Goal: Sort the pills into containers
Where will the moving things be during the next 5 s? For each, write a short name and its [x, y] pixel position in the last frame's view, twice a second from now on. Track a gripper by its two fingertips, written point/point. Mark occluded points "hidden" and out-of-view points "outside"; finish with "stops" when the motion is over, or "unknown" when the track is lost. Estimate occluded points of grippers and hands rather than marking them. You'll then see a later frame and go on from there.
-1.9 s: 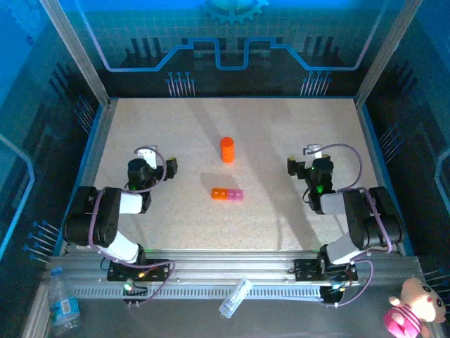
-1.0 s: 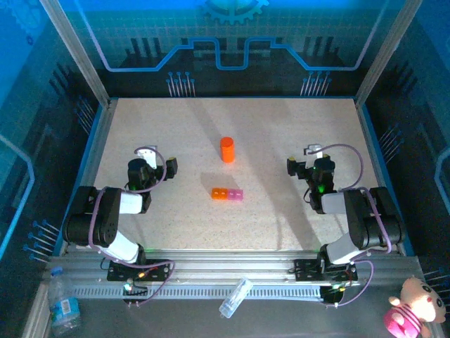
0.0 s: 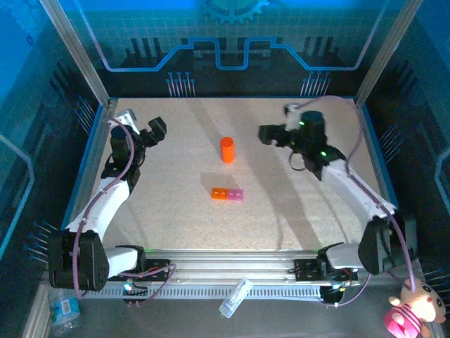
orange pill bottle: [227, 150] [227, 150] [227, 150] [229, 151] [231, 152] [231, 152] [231, 152] [233, 151] [238, 154] [241, 154] [243, 156]
robot's left gripper: [137, 130]/[158, 121] [155, 157]/[172, 144] [157, 157]/[174, 144] [161, 158]/[177, 145] [182, 151]/[194, 137] [179, 155]/[192, 140] [178, 160]/[192, 146] [178, 161]/[192, 146] [179, 160]/[192, 146] [186, 160]/[199, 146] [199, 155]/[210, 139]
robot's right gripper: [262, 128]/[281, 126] [214, 145]/[234, 137] [220, 152]/[237, 144] [226, 146]/[232, 144] [238, 142]/[248, 140] [225, 135]/[240, 131] [222, 147]/[237, 143] [223, 153]/[235, 149] [227, 155]/[236, 152] [239, 146]/[250, 143] [238, 148]/[250, 148]

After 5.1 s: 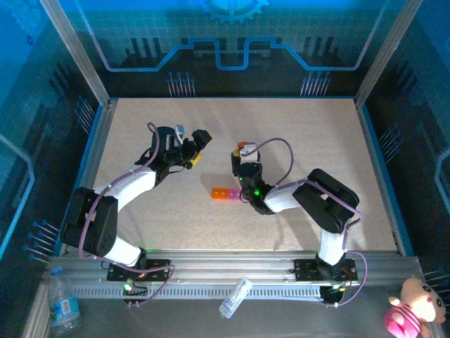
orange pill bottle: [243, 156] [243, 159] [243, 164] [242, 170] [243, 175] [243, 180] [243, 180] [243, 179] [251, 175] [274, 161] [281, 162]
robot's left gripper: [201, 155]/[211, 139] [208, 154]/[218, 139] [209, 156]/[220, 141] [212, 159]/[223, 144] [212, 159]/[223, 144] [213, 159]/[224, 144] [213, 158]/[224, 143] [213, 157]/[225, 143] [211, 156]/[223, 142] [207, 154]/[218, 140] [206, 156]/[217, 142]
robot's right gripper: [238, 151]/[250, 150] [239, 153]/[251, 152] [232, 160]/[244, 158] [236, 163]/[248, 163] [235, 169]/[248, 169] [233, 173]/[254, 172] [237, 161]/[259, 158] [233, 173]/[253, 167] [238, 174]/[249, 171] [273, 153]/[285, 153] [279, 156]/[291, 157]

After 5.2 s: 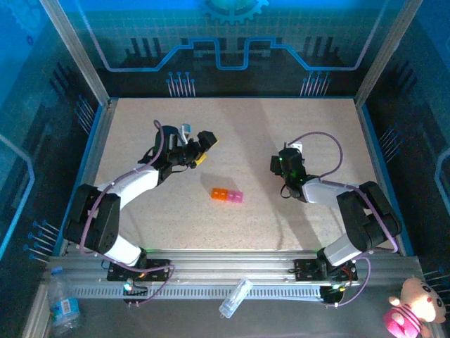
orange and pink pill organizer: [227, 195] [227, 195] [227, 195] [227, 196] [226, 198] [224, 201] [225, 199] [228, 191] [231, 183] [233, 178] [230, 179]
robot's left gripper: [206, 155]/[217, 141] [199, 161]/[211, 147] [185, 166]/[197, 152] [184, 167]/[197, 154] [184, 167]/[197, 154] [182, 167]/[195, 154] [181, 167]/[195, 154] [185, 168]/[196, 154] [209, 171]/[218, 157] [216, 170]/[224, 156] [217, 170]/[225, 155]
robot's right gripper: [277, 158]/[293, 160] [284, 144]/[302, 146] [234, 183]/[249, 176] [222, 193]/[236, 188] [218, 201]/[231, 196] [221, 209]/[235, 199] [222, 209]/[234, 201] [233, 201]/[240, 197] [232, 186]/[239, 183] [228, 184]/[236, 180] [226, 184]/[233, 181]

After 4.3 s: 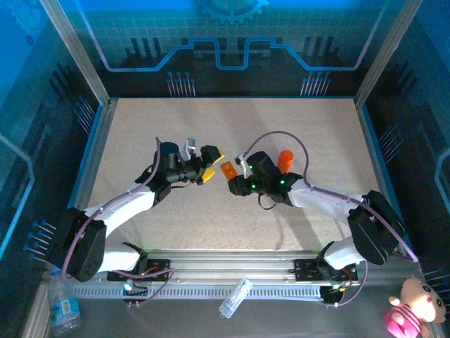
orange and pink pill organizer: [233, 178] [231, 178] [229, 179] [227, 183] [225, 189] [224, 193] [228, 188] [230, 183] stops
robot's left gripper: [215, 170]/[223, 156] [217, 170]/[225, 155] [217, 170]/[226, 155] [223, 164]/[231, 150] [194, 157]/[205, 143] [191, 160]/[203, 146] [190, 165]/[204, 152] [192, 175]/[214, 173] [194, 183]/[217, 187] [199, 184]/[222, 191] [198, 181]/[220, 189]
robot's right gripper: [230, 184]/[238, 181] [226, 184]/[234, 180] [225, 185]/[233, 182] [223, 190]/[231, 187] [224, 199]/[231, 193] [228, 205]/[239, 193] [242, 184]/[256, 177] [234, 174]/[249, 171] [233, 176]/[248, 173] stops

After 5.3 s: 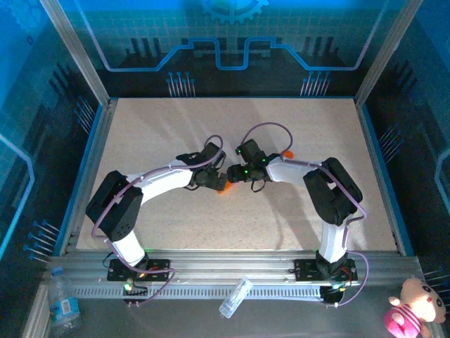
orange pill bottle: [284, 163] [284, 163] [284, 163] [284, 163] [284, 163] [284, 163] [280, 160] [271, 153] [261, 150] [250, 151] [238, 152]
robot's left gripper: [196, 175]/[219, 182] [188, 176]/[211, 179] [190, 173]/[213, 176] [198, 151]/[221, 147] [215, 138]/[233, 119] [221, 141]/[235, 117] [225, 140]/[239, 116] [210, 154]/[228, 138] [213, 149]/[233, 156] [224, 151]/[238, 166] [227, 148]/[239, 163]
robot's right gripper: [232, 176]/[246, 174] [232, 176]/[246, 174] [232, 175]/[246, 173] [247, 141]/[263, 141] [279, 143]/[298, 145] [277, 155]/[293, 156] [278, 160]/[291, 161] [273, 159]/[285, 159] [252, 139]/[261, 141] [239, 138]/[245, 141] [230, 145]/[235, 147]

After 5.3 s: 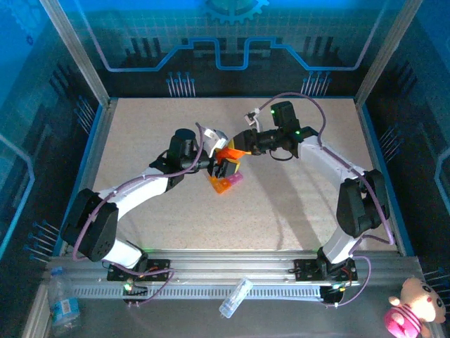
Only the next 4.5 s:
orange pill bottle: [231, 152] [231, 151] [231, 148] [227, 147] [225, 147] [225, 148] [225, 149] [226, 150] [226, 145] [228, 144]
robot's right gripper: [229, 147]/[234, 149] [229, 148]/[234, 150] [229, 147]/[234, 149] [253, 139]/[260, 143] [235, 140]/[247, 144] [225, 134]/[236, 138] [226, 135]/[232, 136] [234, 136]/[240, 135] [246, 126]/[259, 133] [229, 129]/[240, 135]

